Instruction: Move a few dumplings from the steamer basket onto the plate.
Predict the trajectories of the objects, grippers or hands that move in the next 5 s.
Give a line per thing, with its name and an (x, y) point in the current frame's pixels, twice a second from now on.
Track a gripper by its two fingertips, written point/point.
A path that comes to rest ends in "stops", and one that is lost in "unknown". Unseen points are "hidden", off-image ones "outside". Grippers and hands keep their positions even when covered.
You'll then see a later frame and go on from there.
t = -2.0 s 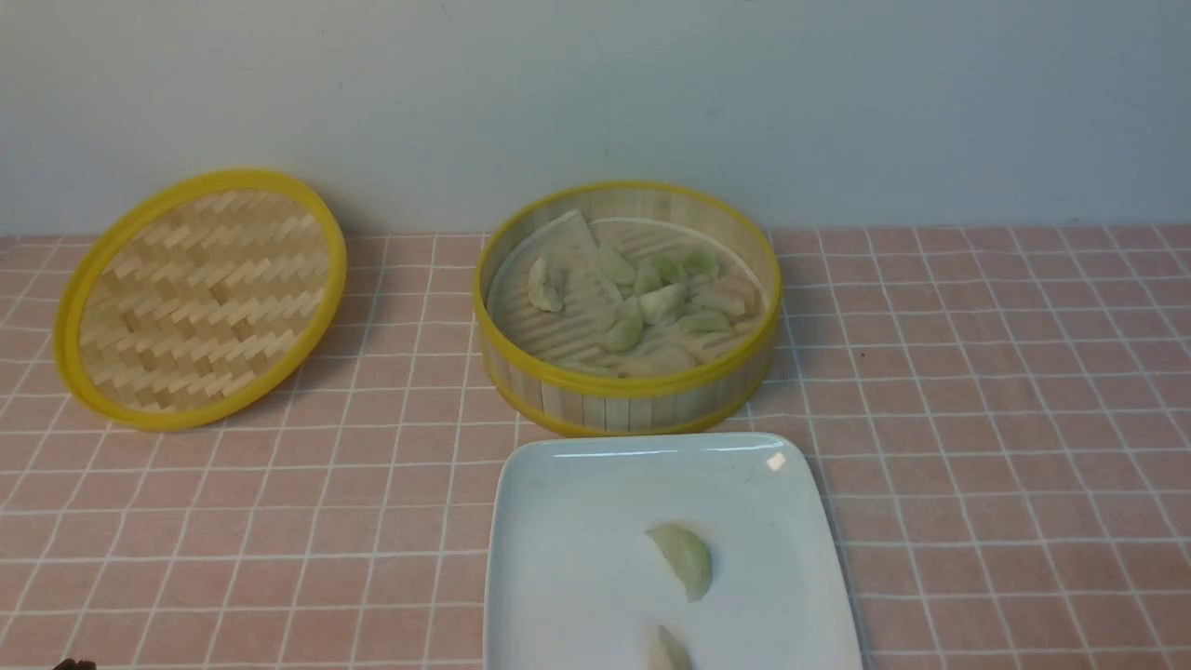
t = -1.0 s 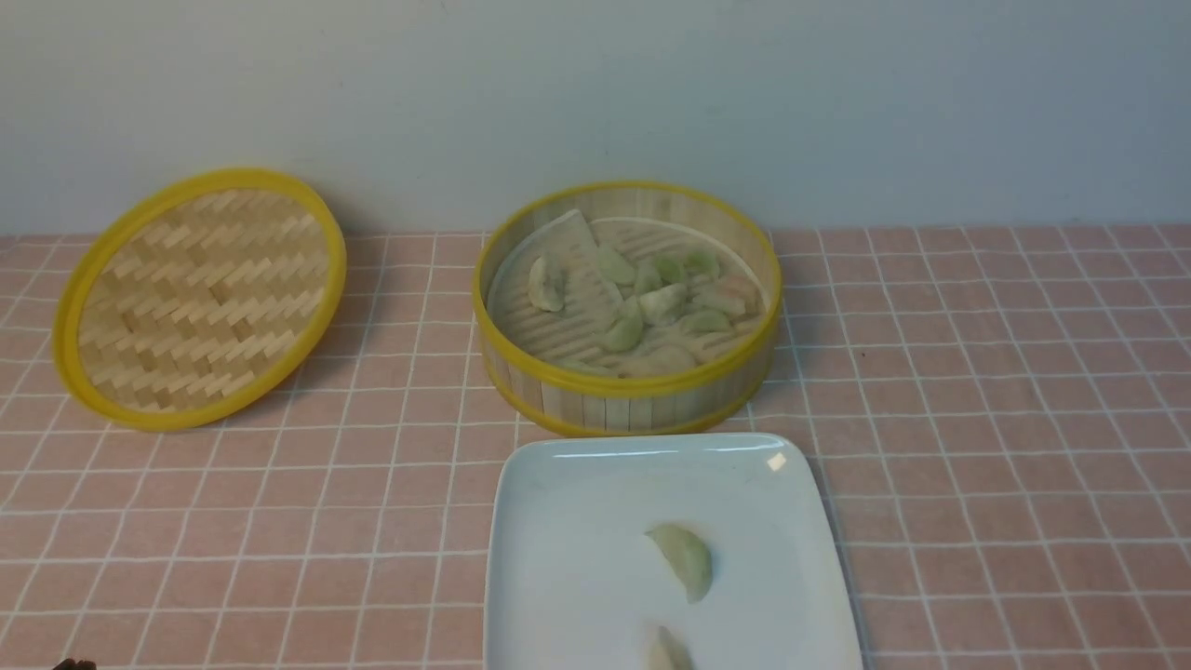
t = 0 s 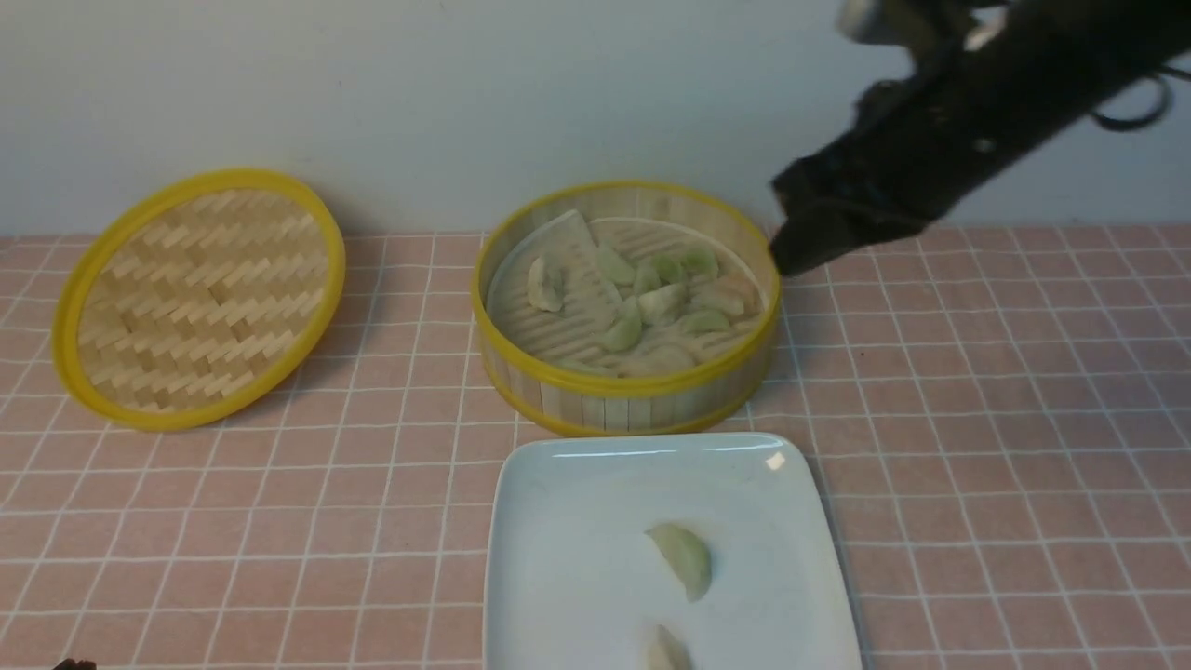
pale pink dumpling: (668, 361) (668, 361) (668, 361) (668, 359) (657, 492) (644, 591) stops
robot's right gripper: (784, 257)/(784, 257) (669, 321)/(681, 317) (664, 375)/(708, 354) (657, 252)/(683, 244) (626, 517)/(656, 501) (623, 385)/(687, 346) (676, 313)/(732, 284) (683, 328)/(728, 309) (702, 274)/(703, 274) (700, 281)/(713, 276) (686, 298)/(721, 286)

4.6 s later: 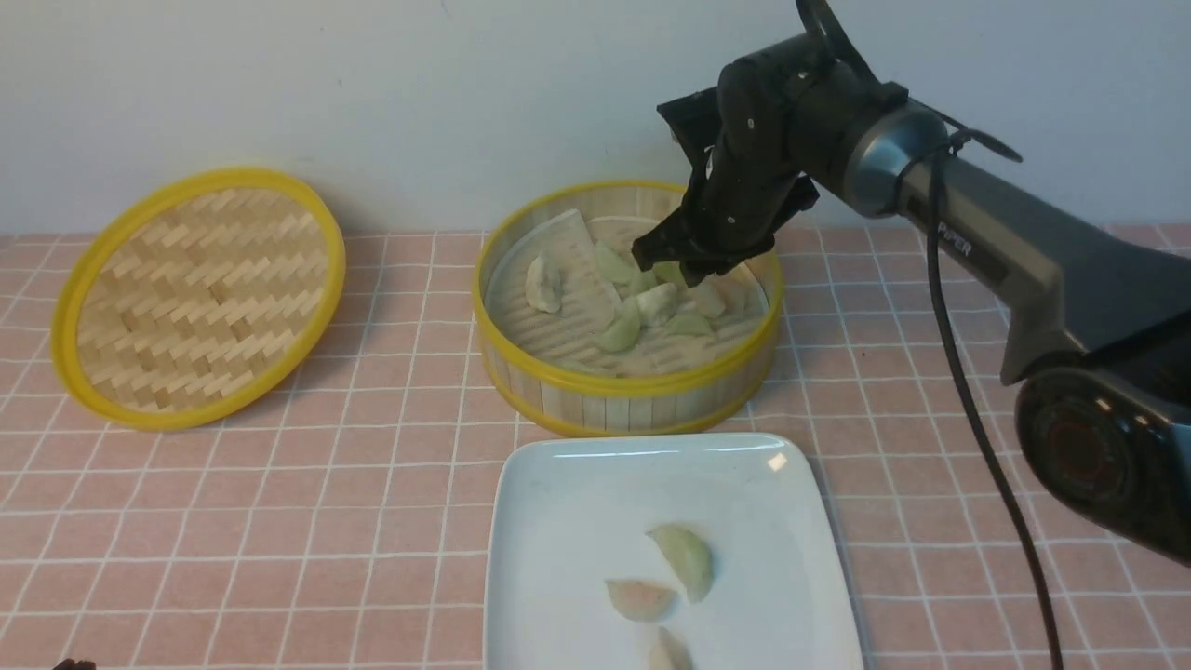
pink dumpling: (722, 296) (722, 298) (727, 301) (728, 301) (727, 299) (726, 294) (721, 293) (714, 295) (692, 325) (680, 345) (680, 349)
robot's right gripper: (691, 272)/(715, 264) (690, 297)/(720, 287) (717, 259)/(720, 258) (701, 226)/(706, 224) (696, 309)/(737, 294) (689, 289)/(725, 281) (692, 292)/(727, 285) (709, 295)/(723, 292) (688, 251)/(697, 249) (687, 282)/(689, 282) (649, 367)/(698, 340)

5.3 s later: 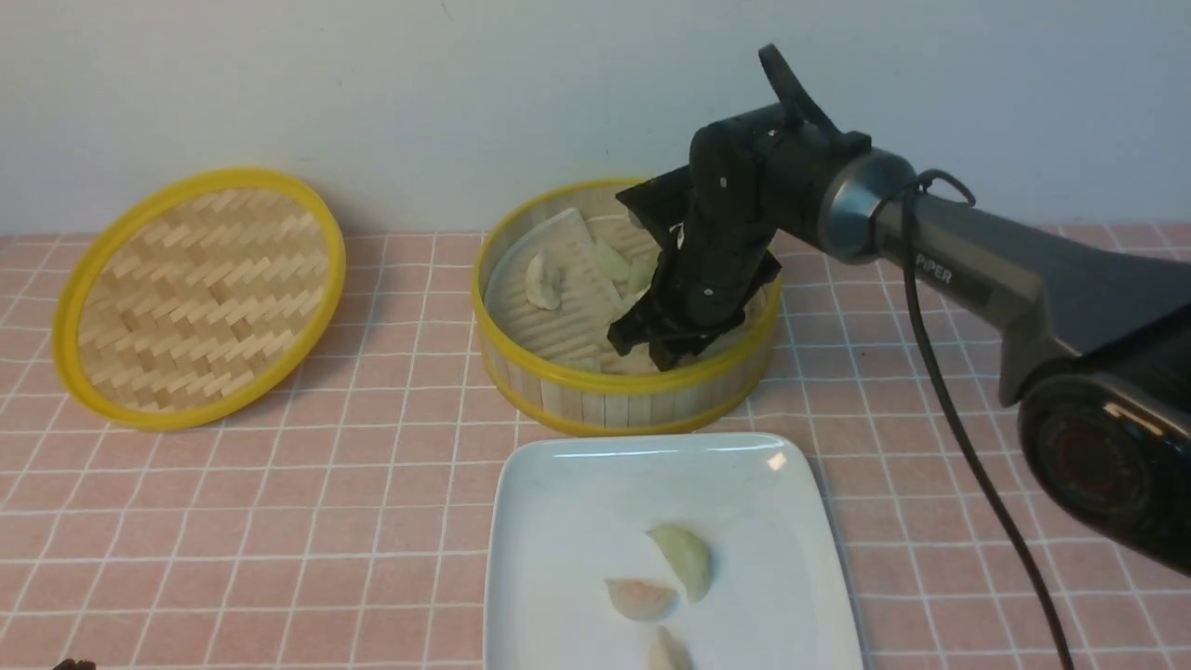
pink dumpling: (679, 354) (678, 413) (662, 509) (651, 569) stops
green dumpling: hidden hidden hidden (686, 326) (677, 316) (690, 320) (742, 394) (757, 529) (767, 610) stops
robot's right gripper: (662, 359)/(683, 349) (659, 309)/(683, 301) (610, 513)/(670, 483) (646, 310)/(705, 273) (673, 325)/(703, 306) (666, 216)/(685, 209) (732, 426)/(753, 417) (726, 551)/(792, 518) (1045, 241)/(1047, 240) outside outside

